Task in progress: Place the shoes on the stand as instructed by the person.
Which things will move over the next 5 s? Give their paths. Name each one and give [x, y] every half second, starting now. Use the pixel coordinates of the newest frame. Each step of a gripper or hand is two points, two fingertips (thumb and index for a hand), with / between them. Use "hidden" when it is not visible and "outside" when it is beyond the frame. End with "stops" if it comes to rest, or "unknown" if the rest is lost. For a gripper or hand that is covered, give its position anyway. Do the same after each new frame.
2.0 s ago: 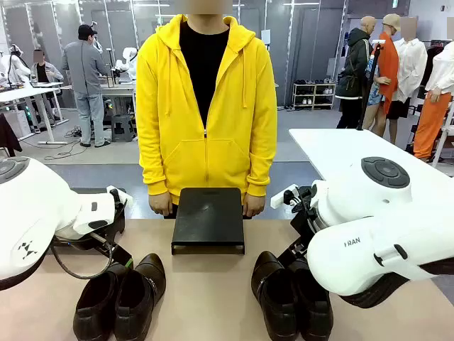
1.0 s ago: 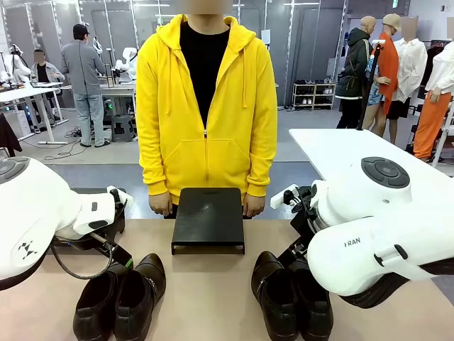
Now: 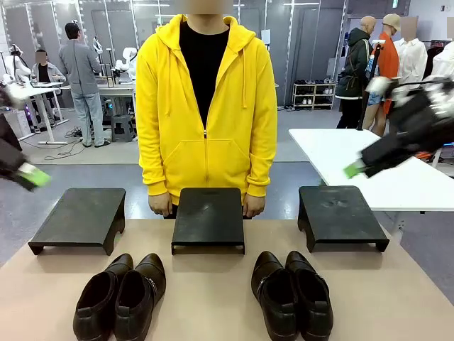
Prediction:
hand on the left: [171, 212]/[167, 215] [172, 212]/[167, 215] [174, 211]/[169, 214] [171, 196]/[167, 201] [160, 163]/[156, 171] [154, 114]/[149, 119] [150, 137]/[139, 148] [113, 173]/[99, 190] [103, 178]/[89, 197] [105, 174]/[90, 191] [110, 172]/[95, 188]
hand on the right: [244, 212]/[248, 216] [244, 213]/[249, 217] [246, 214]/[250, 218] [249, 214]/[254, 218] [254, 214]/[258, 218] [247, 211]/[251, 215] [242, 206]/[246, 210] [241, 210]/[245, 214] [242, 212]/[245, 216] [242, 214]/[245, 218] [248, 215]/[252, 219]
robot's left gripper: [54, 189]/[45, 190] outside outside outside outside outside outside outside outside outside outside
robot's right gripper: [360, 177]/[340, 176] outside outside outside outside stops

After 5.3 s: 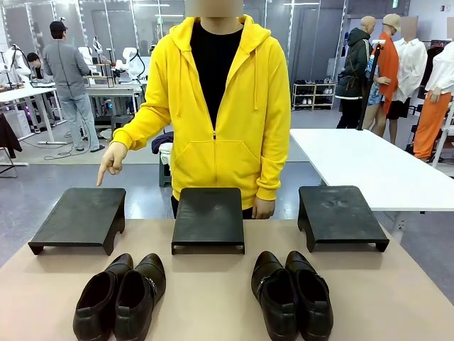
robot's left gripper: outside [44, 184]/[7, 182] [92, 237]/[51, 233] [107, 277]/[65, 274] [107, 277]/[66, 274] [112, 278]/[71, 277] [126, 282]/[85, 284] [137, 287]/[97, 290] [139, 298]/[100, 301] [124, 311]/[112, 311] [122, 311]/[114, 312]

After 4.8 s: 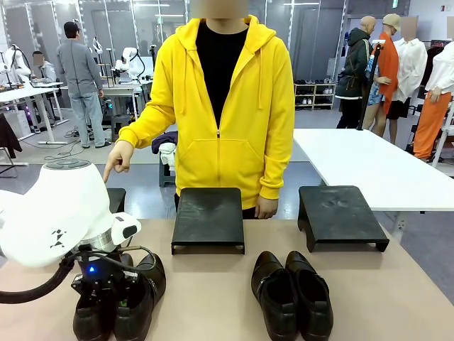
pair of black leather shoes: [120, 299] [121, 299] [120, 299] [116, 291] [93, 253] [58, 221] [54, 212] [64, 208] [70, 204] [75, 206] [77, 208]
hand on the left: [118, 169]/[104, 183] [117, 169]/[103, 182] [117, 168]/[103, 181] [117, 167]/[103, 180] [117, 166]/[102, 179] [116, 164]/[100, 176] [117, 161]/[101, 174] [118, 158]/[102, 170] [116, 154]/[99, 164] [116, 153]/[98, 163] [117, 156]/[99, 167]
robot's left gripper: [118, 312]/[117, 312] [119, 311]/[116, 311] [120, 311]/[116, 311] [118, 306]/[115, 306] [90, 257]/[87, 257] [52, 227]/[49, 228] [45, 219]/[43, 219] [57, 215]/[54, 215] [64, 208]/[62, 208] [70, 213]/[68, 213] [78, 213]/[64, 213]

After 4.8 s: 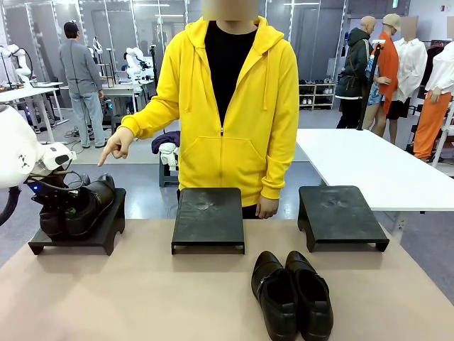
hand on the left: [116, 155]/[99, 166] [119, 158]/[102, 170] [134, 167]/[122, 177] [178, 195]/[174, 201] [175, 208]/[171, 212] [178, 210]/[174, 214] [178, 211]/[173, 215] [177, 211]/[173, 215] [177, 210]/[173, 214] [178, 209]/[173, 213] [170, 206]/[165, 210]
robot's left gripper: [74, 214]/[69, 214] [83, 206]/[56, 207] [83, 204]/[55, 204] [83, 203]/[54, 203] [83, 204]/[54, 204] [83, 204]/[54, 204] [75, 198]/[45, 198] [22, 186]/outside outside outside outside

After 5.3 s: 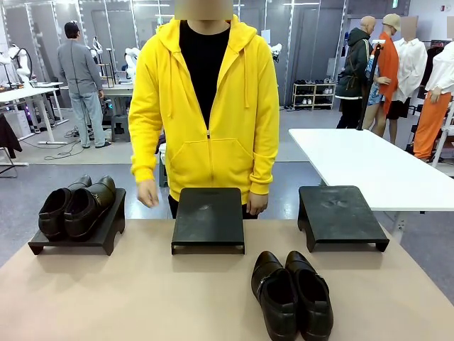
hand on the left: [157, 202]/[152, 207] [115, 95]/[107, 95] [158, 154]/[166, 163] [172, 174]/[183, 186] [173, 173]/[184, 185] [176, 171]/[185, 184] [179, 170]/[188, 184] stops
hand on the right: [248, 211]/[252, 215] [243, 209]/[246, 213] [240, 206]/[243, 210] [240, 207]/[243, 211] [241, 209]/[244, 213] [243, 210]/[247, 213] [248, 209]/[252, 213] [249, 210]/[254, 214] stops
robot's right gripper: outside outside outside outside outside outside/[440, 171] [378, 197]/[344, 196] [347, 231]/[310, 237] [327, 268]/[288, 275] [314, 275]/[276, 281] [312, 292]/[275, 296]

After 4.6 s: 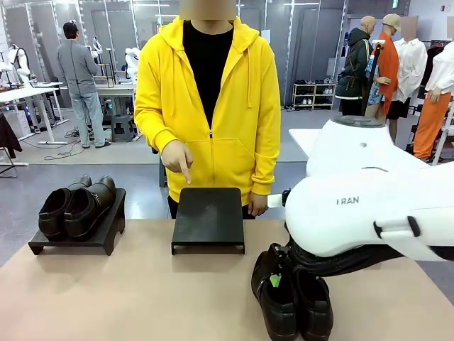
pair of black leather shoes: [292, 297] [292, 297] [292, 297] [293, 297] [294, 298] [295, 299] [297, 281] [283, 250] [257, 218] [231, 187] [218, 182]
hand on the left: [182, 170]/[189, 183] [182, 169]/[190, 183] [183, 169]/[191, 183] [184, 169]/[192, 183] [185, 169]/[192, 183] [186, 169]/[193, 182] [186, 168]/[193, 181] [185, 165]/[190, 179] [184, 162]/[186, 178] [183, 160]/[182, 176] [180, 157]/[180, 173]
robot's right gripper: [311, 277]/[274, 283] [312, 296]/[275, 301] [300, 309]/[288, 310] [298, 306]/[294, 306] [299, 306]/[296, 307] [300, 308]/[297, 308] [301, 295]/[298, 295] [297, 231]/[294, 231] [266, 198]/[263, 198] [234, 185]/[231, 185] [215, 184]/[212, 184]

